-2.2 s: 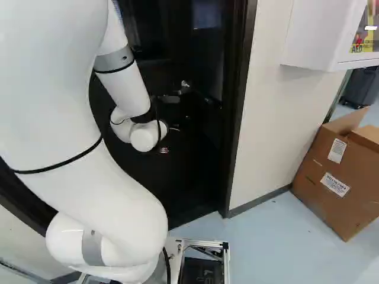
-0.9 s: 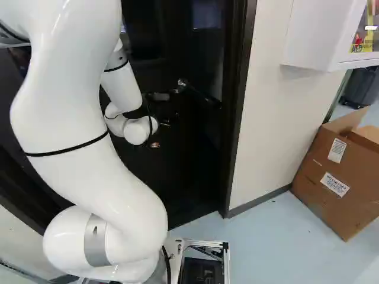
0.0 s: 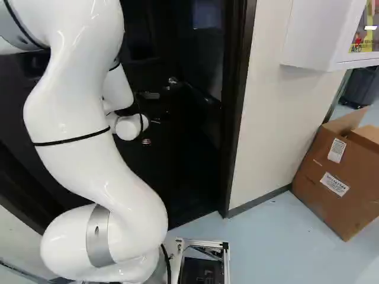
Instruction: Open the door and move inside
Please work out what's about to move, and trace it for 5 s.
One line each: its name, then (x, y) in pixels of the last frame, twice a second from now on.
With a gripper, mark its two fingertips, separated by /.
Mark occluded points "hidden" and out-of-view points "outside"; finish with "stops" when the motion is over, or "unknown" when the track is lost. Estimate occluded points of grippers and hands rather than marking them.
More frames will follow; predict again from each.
dark door with metal handle: (103, 109) (99, 108) (96, 107) (91, 106) (86, 106) (79, 105) (72, 106) (64, 107) (55, 109) (48, 112) (43, 115)
robot gripper: (159, 95)/(158, 98) (153, 95)/(151, 98) (147, 94)/(145, 97) (140, 94)/(138, 97) (131, 93)/(130, 96) (122, 93)/(120, 96) (113, 94)/(111, 97) (104, 94)/(102, 97) (96, 95)/(94, 98) (92, 95)/(90, 98) (96, 95)/(94, 98)

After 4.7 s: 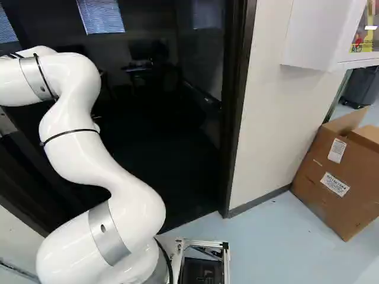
dark door with metal handle: (46, 114) (41, 117) (37, 120) (35, 122) (32, 125) (31, 127) (29, 129) (28, 131) stops
robot gripper: (92, 95)/(90, 98) (99, 95)/(97, 98) (107, 94)/(105, 97) (116, 93)/(114, 96) (124, 93)/(122, 96) (131, 94)/(130, 97) (137, 94)/(135, 97) (143, 95)/(141, 98) (149, 96)/(147, 99) (156, 98)/(155, 101) (157, 98)/(155, 101)

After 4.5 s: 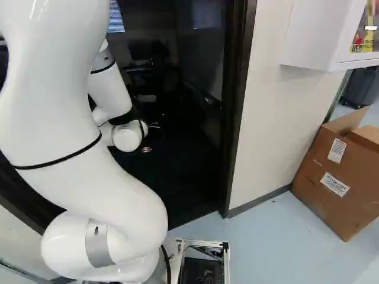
dark door with metal handle: (27, 133) (27, 134) (28, 134) (30, 135) (34, 138) (39, 141) (52, 146) (64, 153) (65, 161) (63, 168) (59, 175)

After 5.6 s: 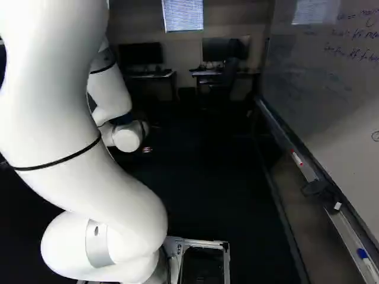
dark door with metal handle: (53, 183) (47, 192) (43, 204) (39, 217) (35, 232) (32, 246) (29, 261) (28, 266) stops
robot gripper: (158, 98)/(156, 101) (158, 98)/(156, 101) (158, 98)/(156, 101) (158, 98)/(156, 101) (158, 98)/(156, 101) (158, 98)/(156, 101) (158, 98)/(156, 101) (158, 98)/(156, 101) (158, 98)/(156, 101) (160, 99)/(158, 102) (166, 104)/(164, 107)

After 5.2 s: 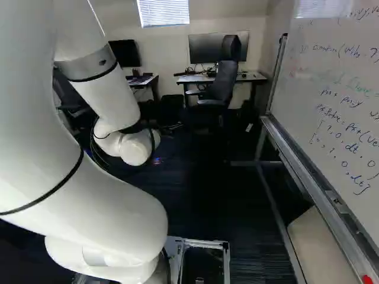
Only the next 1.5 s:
robot gripper: (168, 105)/(166, 108) (171, 109)/(170, 112) (174, 112)/(172, 115) (174, 112)/(172, 115)

